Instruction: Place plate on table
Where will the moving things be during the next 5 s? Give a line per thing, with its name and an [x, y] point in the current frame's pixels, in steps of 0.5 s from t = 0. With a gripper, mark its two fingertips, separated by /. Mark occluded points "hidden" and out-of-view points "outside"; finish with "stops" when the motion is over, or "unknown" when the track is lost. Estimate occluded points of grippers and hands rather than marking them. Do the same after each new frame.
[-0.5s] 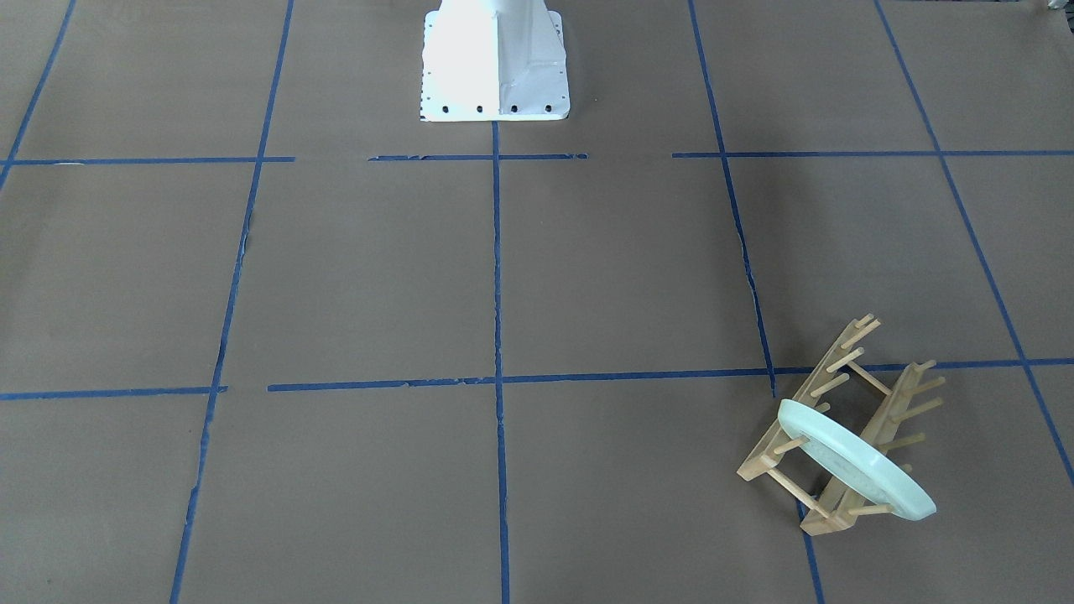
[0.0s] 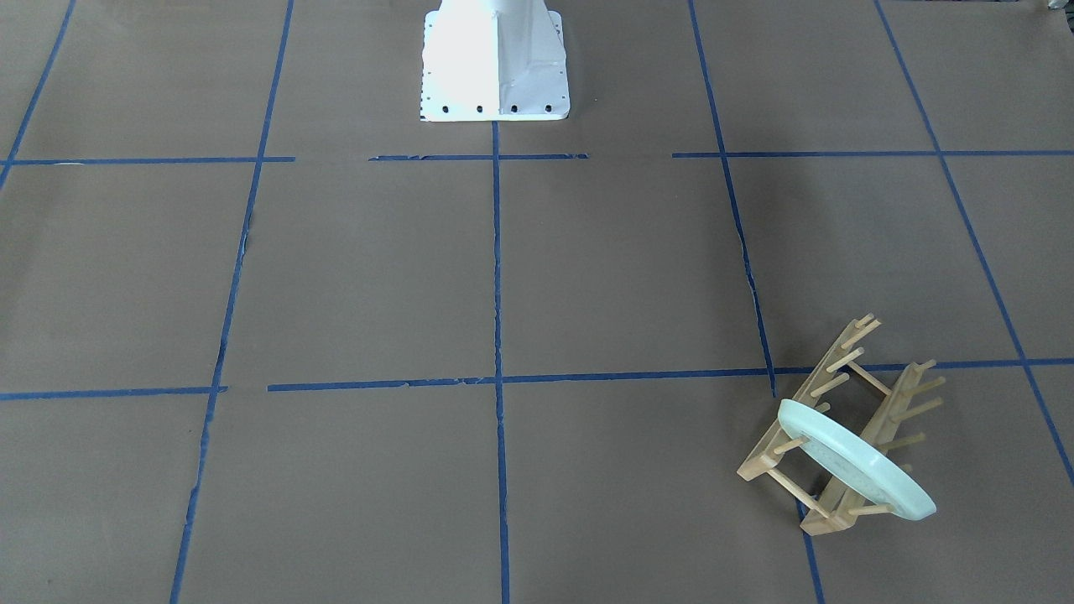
pale green plate: [856, 460] [856, 460] [856, 460] [856, 460] [856, 460] [856, 460] [856, 459] [857, 458] [881, 440] [831, 402] [708, 353]
robot's left gripper: outside outside outside outside [960, 426]/[971, 447] [911, 441]/[922, 468] [888, 459]/[895, 480] [875, 468]/[878, 477] [902, 451]/[902, 452] [913, 410]/[914, 410] [696, 379]/[695, 380]

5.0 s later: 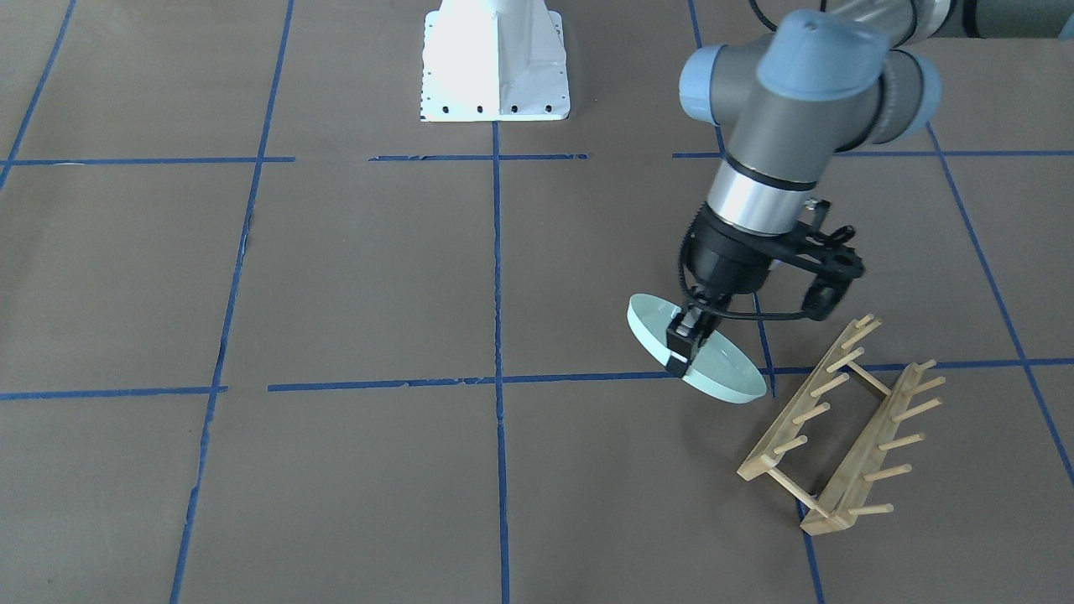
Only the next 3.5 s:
pale green plate: [696, 349] [669, 308] [644, 270] [641, 265] stops
robot's left gripper: [683, 372]/[682, 373] [618, 298]/[617, 299] [624, 285]/[604, 300] [811, 319]/[745, 343] outside outside outside outside

